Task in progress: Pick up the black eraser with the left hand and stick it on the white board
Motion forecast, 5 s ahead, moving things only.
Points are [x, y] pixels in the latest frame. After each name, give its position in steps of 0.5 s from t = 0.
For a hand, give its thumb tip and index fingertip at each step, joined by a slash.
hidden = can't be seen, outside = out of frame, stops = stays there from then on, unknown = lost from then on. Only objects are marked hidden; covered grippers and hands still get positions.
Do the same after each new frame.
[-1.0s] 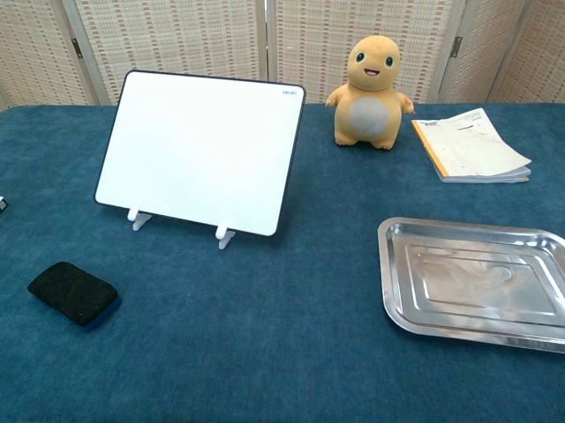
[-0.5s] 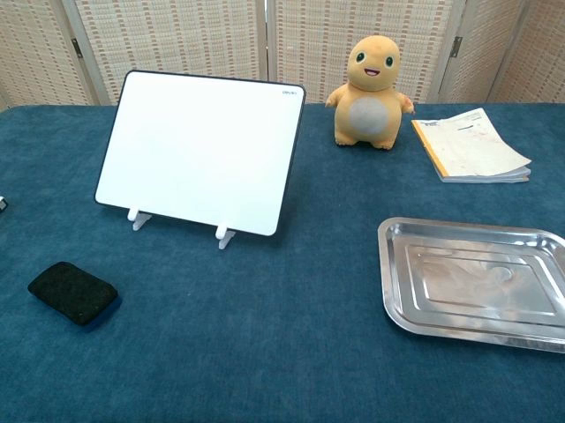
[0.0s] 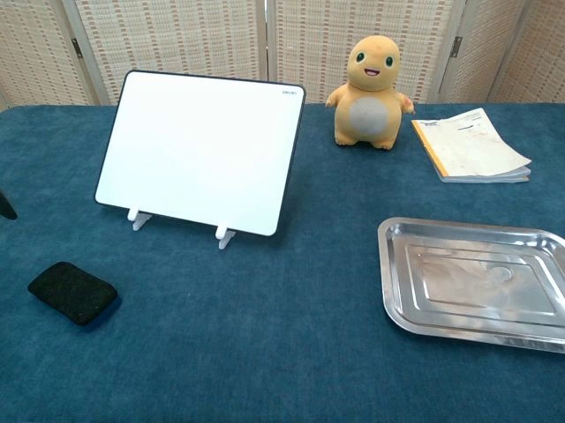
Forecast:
black eraser: [74, 294] [74, 294] [74, 294] [74, 294] [72, 296] [67, 290] [69, 199] [104, 118] [149, 105] [169, 121] [179, 128]
left robot hand: [0, 282]/[15, 218] [11, 301]/[79, 241] [41, 305]/[95, 255] [46, 316]/[99, 267] [53, 317]/[95, 277] [53, 311]/[87, 272] [65, 221]/[84, 178] [107, 141]/[112, 95] [154, 125]/[157, 84] [173, 139]/[177, 101] [182, 146]/[186, 109]

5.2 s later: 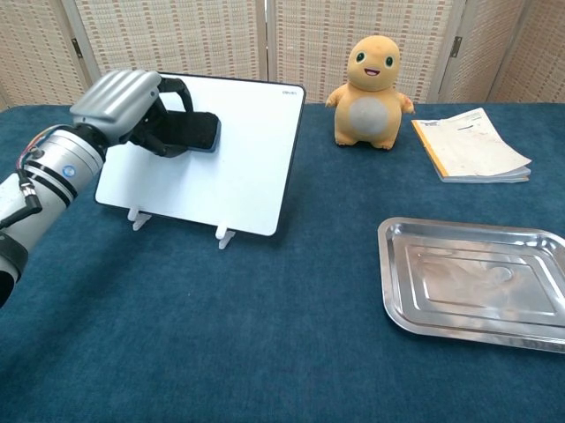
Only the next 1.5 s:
left robot hand: [186, 148]/[190, 112] [187, 147]/[200, 95] [166, 168]/[183, 91] outside

